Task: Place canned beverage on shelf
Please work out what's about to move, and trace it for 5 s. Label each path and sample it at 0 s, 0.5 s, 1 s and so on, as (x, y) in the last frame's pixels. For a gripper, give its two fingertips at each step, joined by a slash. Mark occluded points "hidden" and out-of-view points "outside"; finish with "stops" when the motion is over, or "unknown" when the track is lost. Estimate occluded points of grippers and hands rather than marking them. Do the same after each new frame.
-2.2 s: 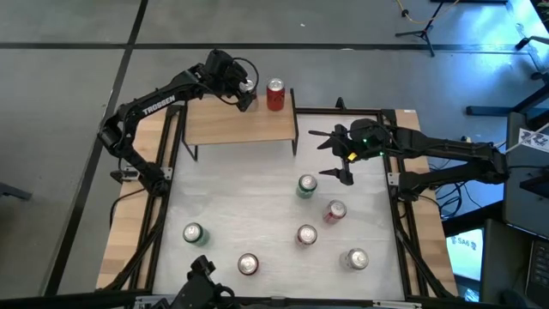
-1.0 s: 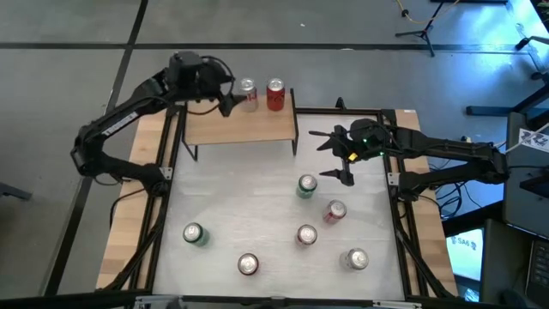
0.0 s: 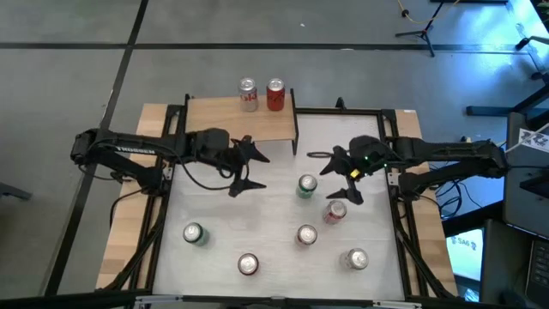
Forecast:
robot's left gripper: (270, 163)/(266, 186) (274, 171)/(271, 195) (276, 171)/(274, 195) (276, 171)/(274, 195) (276, 175)/(274, 199) (275, 180)/(273, 205) stops
robot's right gripper: (326, 198)/(320, 176) (336, 214)/(331, 191) (341, 217)/(336, 195) (327, 219)/(320, 195) (319, 239)/(314, 214) (312, 246)/(310, 220) (309, 250)/(308, 224) (309, 247)/(308, 221) (308, 248)/(307, 223) (305, 249)/(305, 225) (302, 246)/(302, 228)

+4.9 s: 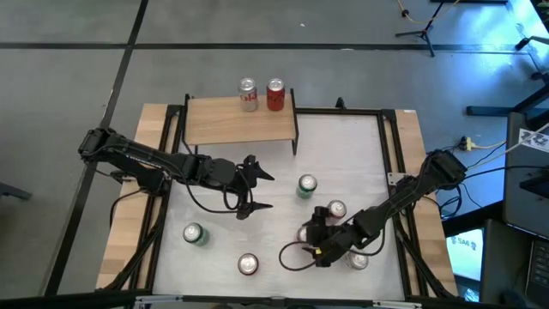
red soda can with white lettering: (305, 236) (303, 236) (293, 216) (277, 196) (272, 193) (270, 191) (271, 191) (272, 187) (273, 161) (262, 126) (240, 101)
robot's left gripper: (275, 180)/(273, 205) (275, 184)/(271, 209) (275, 185)/(270, 211) (274, 185)/(271, 211) (277, 181)/(274, 208) (276, 184)/(274, 205) (276, 185)/(274, 204) (278, 184)/(275, 203) (280, 166)/(280, 185) (271, 119)/(275, 136) (238, 92)/(244, 107)
robot's right gripper: (302, 247)/(303, 226) (300, 245)/(300, 227) (290, 225)/(290, 205) (277, 204)/(279, 183) (267, 201)/(270, 179) (268, 202)/(270, 179) (267, 204)/(270, 180) (272, 205)/(273, 181) (301, 194)/(301, 170) (325, 170)/(330, 148) (326, 165)/(332, 145)

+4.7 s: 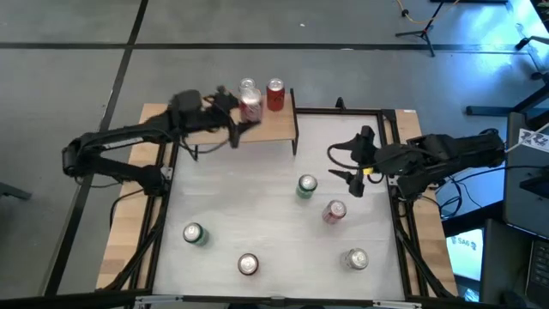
red soda can with white lettering: (250, 106) (232, 97) (224, 98) (224, 99) stops
robot's left gripper: (254, 102)/(259, 119) (235, 94)/(241, 108) (223, 96)/(230, 108) (226, 99)/(233, 110) (225, 99)/(234, 110) (224, 98)/(233, 109) (224, 98)/(235, 111) (224, 96)/(235, 111) (222, 94)/(234, 107) (219, 91)/(230, 105) (218, 89)/(232, 103)
robot's right gripper: (329, 170)/(334, 148) (322, 167)/(326, 148) (316, 161)/(320, 144) stops

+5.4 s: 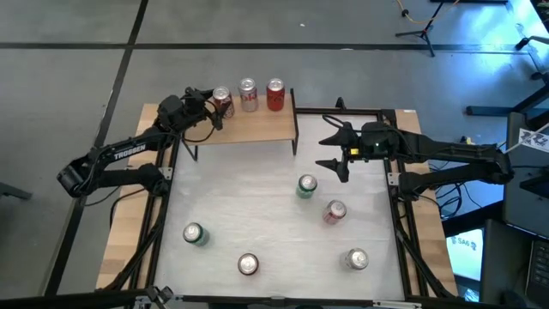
robot's left gripper: (219, 90)/(230, 102) (219, 89)/(230, 99) (218, 82)/(228, 93) (219, 78)/(227, 89) (222, 82)/(230, 93) (222, 82)/(230, 94) (222, 82)/(230, 94) (222, 82)/(231, 95) (222, 81)/(231, 95) (216, 76)/(226, 92) (217, 78)/(225, 97)

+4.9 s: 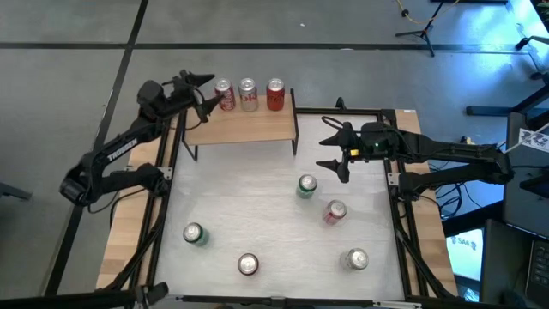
robot's left gripper: (215, 76)/(224, 94) (235, 101)/(235, 121) (247, 130)/(243, 153) (255, 144)/(252, 167) (265, 161)/(261, 184) (265, 177)/(261, 199) (264, 195)/(263, 222) (265, 227)/(267, 253) (246, 244)/(250, 269) (238, 244)/(240, 270) (238, 249)/(240, 275)

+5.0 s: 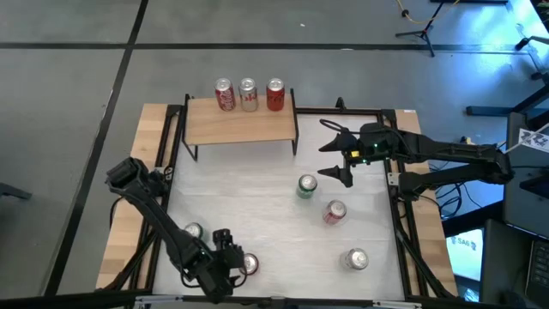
dark red soda can: (249, 264) (249, 264) (249, 263) (251, 256) (260, 238) (275, 210) (285, 182) (283, 151) (280, 128) (280, 122) (279, 115)
robot's left gripper: (238, 249)/(240, 275) (244, 251)/(247, 276) (248, 249)/(251, 273) (252, 246)/(254, 264) (258, 228)/(261, 245) (273, 201)/(278, 217) (280, 173)/(286, 189) (279, 140)/(287, 155) (274, 117)/(283, 130) (270, 106)/(279, 119) (272, 105)/(281, 117)

